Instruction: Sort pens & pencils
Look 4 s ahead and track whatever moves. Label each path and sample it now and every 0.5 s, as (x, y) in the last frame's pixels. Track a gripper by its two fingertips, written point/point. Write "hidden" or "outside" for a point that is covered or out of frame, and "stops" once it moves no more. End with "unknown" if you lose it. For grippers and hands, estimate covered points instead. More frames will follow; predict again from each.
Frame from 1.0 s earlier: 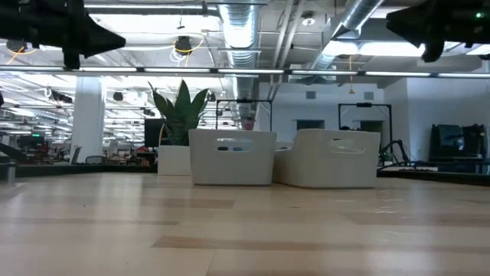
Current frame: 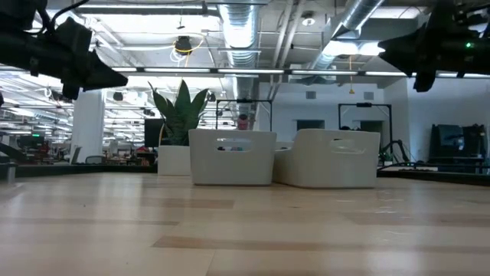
robot's left gripper: (127, 83)/(128, 82) (120, 104)/(120, 103) stops
robot's right gripper: (378, 45)/(378, 54) (374, 60)/(375, 69) (372, 80)/(374, 90) stops

